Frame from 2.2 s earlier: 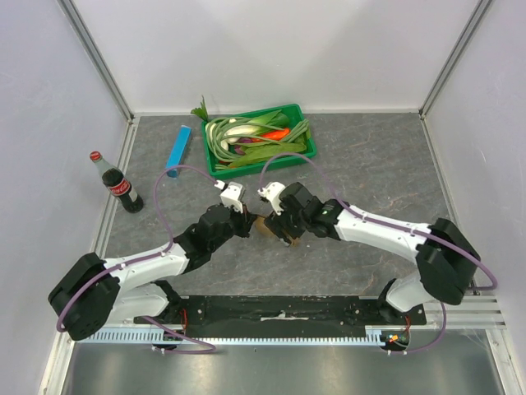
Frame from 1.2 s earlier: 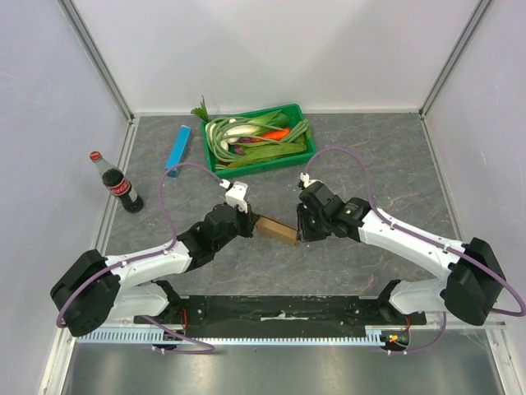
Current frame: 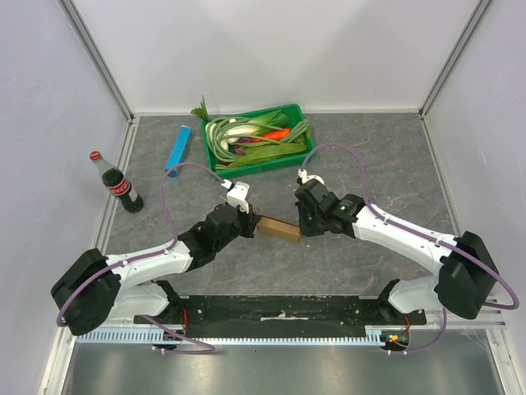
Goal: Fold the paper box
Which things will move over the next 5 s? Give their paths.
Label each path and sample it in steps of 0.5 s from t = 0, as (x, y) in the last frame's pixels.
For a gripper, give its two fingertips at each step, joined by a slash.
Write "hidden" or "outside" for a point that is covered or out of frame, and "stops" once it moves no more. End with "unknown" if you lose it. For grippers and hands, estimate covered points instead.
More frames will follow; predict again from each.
robot's left gripper: (259, 216)/(259, 216) (259, 216)/(259, 216) (259, 217)/(259, 217) (259, 218)/(259, 218) (262, 218)/(262, 218) (264, 219)/(264, 219) (266, 220)/(266, 220) (266, 220)/(266, 220) (258, 233)/(268, 236) (251, 215)/(267, 219) (270, 199)/(278, 200)
robot's right gripper: (302, 231)/(302, 231) (300, 230)/(300, 230) (300, 230)/(300, 230) (300, 232)/(300, 232) (289, 229)/(311, 232) (288, 215)/(295, 236) (290, 215)/(293, 232) (289, 218)/(291, 228) (290, 222)/(291, 229) (289, 224)/(297, 243) (299, 235)/(300, 235)

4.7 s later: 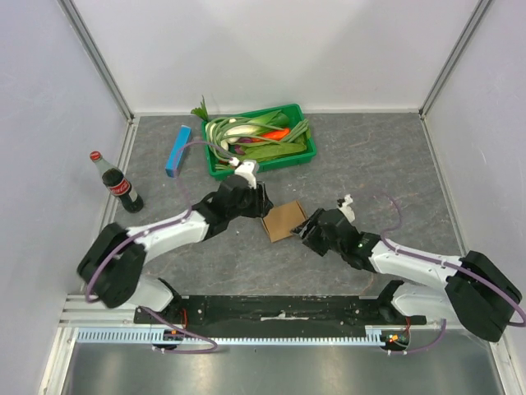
brown cardboard box: (284, 221) (284, 221) (284, 222) (281, 218) (287, 224) (290, 228) stops
robot's left gripper: (260, 203)/(271, 205) (269, 202)/(274, 203) (274, 205)/(274, 205) (276, 207)/(276, 207) (273, 211)/(273, 211) (277, 211)/(279, 212) (280, 210)/(280, 210) (284, 210)/(284, 210) (274, 214)/(277, 215) (276, 228)/(276, 228) (277, 230)/(277, 230)
robot's right gripper: (292, 231)/(303, 240) (300, 234)/(300, 234) (293, 240)/(293, 240) (285, 236)/(285, 236) (288, 235)/(288, 235) (314, 242)/(316, 243) (325, 230)/(325, 230) (307, 218)/(307, 218) (330, 242)/(330, 242) (307, 251)/(307, 251) (296, 249)/(296, 249)

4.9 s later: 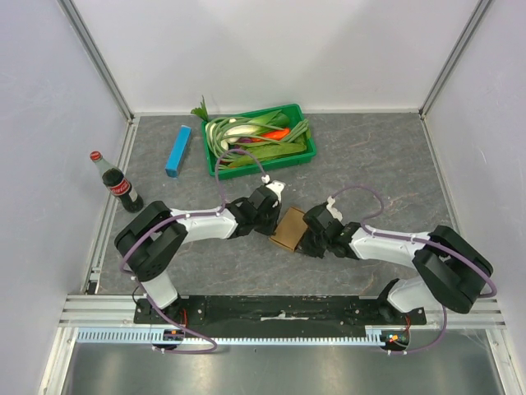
brown cardboard box: (291, 229) (293, 230) (293, 230) (292, 230) (293, 231) (303, 233) (330, 222) (358, 210) (378, 202) (386, 207) (392, 211)
robot's left gripper: (277, 230)/(277, 230) (269, 233)/(274, 235) (266, 222)/(278, 226) (277, 224)/(284, 226) (281, 229)/(285, 230) (290, 234)/(293, 235) (331, 224)/(333, 224) (357, 208)/(359, 208) (370, 194)/(372, 193) (374, 199)/(376, 199) (380, 212)/(381, 212)
robot's right gripper: (296, 249)/(296, 249) (308, 247)/(312, 249) (310, 230)/(329, 232) (300, 223)/(307, 225) (302, 227)/(307, 228) (308, 226)/(313, 227) (343, 204)/(349, 206) (372, 192)/(378, 195) (387, 199)/(393, 203) (392, 199)/(398, 204) (396, 199)/(404, 204)

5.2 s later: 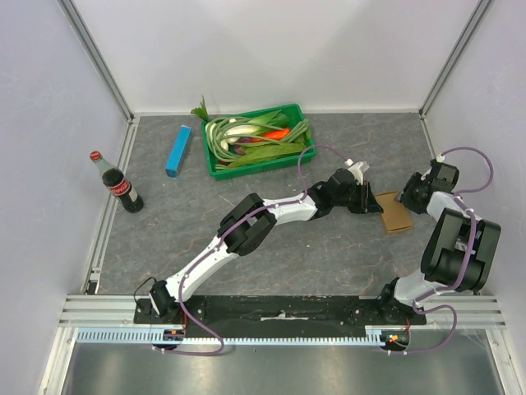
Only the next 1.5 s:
robot's left gripper: (379, 212)/(382, 212) (379, 212)/(382, 213) (372, 212)/(383, 215) (305, 205)/(317, 211)
robot's right gripper: (396, 199)/(404, 204) (396, 201)/(405, 207) (396, 203)/(410, 212) (348, 186)/(373, 189)

